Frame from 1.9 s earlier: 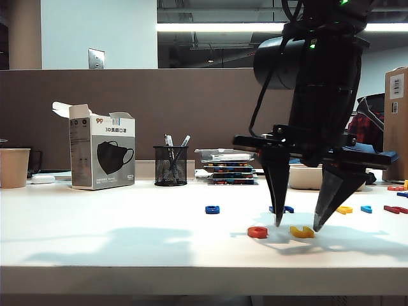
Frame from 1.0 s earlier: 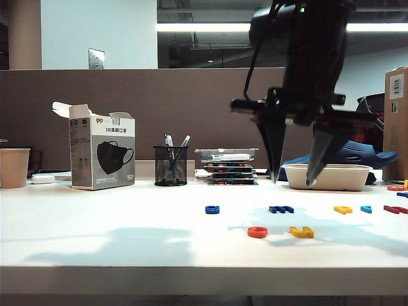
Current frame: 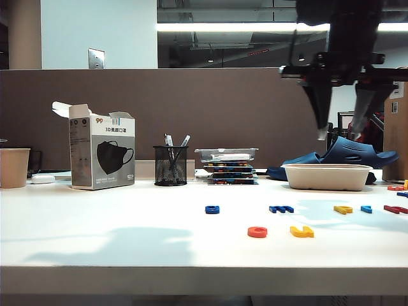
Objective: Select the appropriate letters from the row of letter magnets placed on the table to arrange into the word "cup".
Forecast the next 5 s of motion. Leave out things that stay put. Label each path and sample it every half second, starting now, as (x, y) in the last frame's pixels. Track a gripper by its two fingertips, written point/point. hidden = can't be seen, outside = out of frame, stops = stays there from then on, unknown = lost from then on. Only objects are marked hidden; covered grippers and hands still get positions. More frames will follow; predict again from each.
robot's right gripper: (320, 137)/(350, 138) (324, 141)/(352, 142) (334, 169)/(362, 172) (331, 187)/(358, 189) (326, 192)/(352, 194) (327, 203)/(352, 205) (327, 208)/(352, 210) (330, 209)/(355, 211) (332, 209)/(355, 211) (335, 210)/(352, 211) (337, 210)/(351, 210)

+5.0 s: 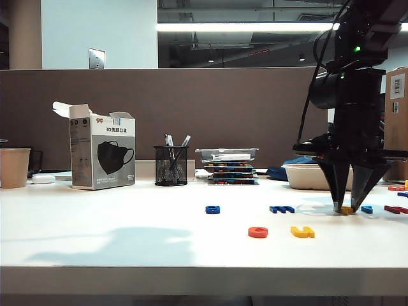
yellow letter p magnet: (345, 210) (346, 208) (345, 180) (350, 148) (360, 142) (359, 169) (351, 193) (351, 214) (353, 233) stops
robot's right gripper: (337, 210)/(351, 210) (337, 209)/(351, 210) (336, 186)/(349, 186) (342, 141)/(357, 143) (358, 140)/(374, 143) (360, 173)/(378, 176) (342, 191)/(360, 194) (342, 214)/(361, 217) (343, 230)/(362, 233) stops

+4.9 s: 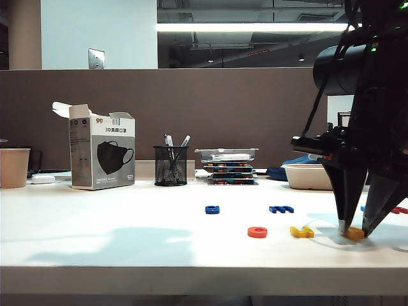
robot's right gripper: (343, 230)/(362, 233) (343, 233)/(361, 236) (335, 232)/(366, 237) (332, 231)/(366, 237) (332, 230)/(367, 235) (330, 226)/(367, 231) (311, 195)/(345, 200) (324, 144)/(324, 144) (404, 41)/(404, 41) outside outside

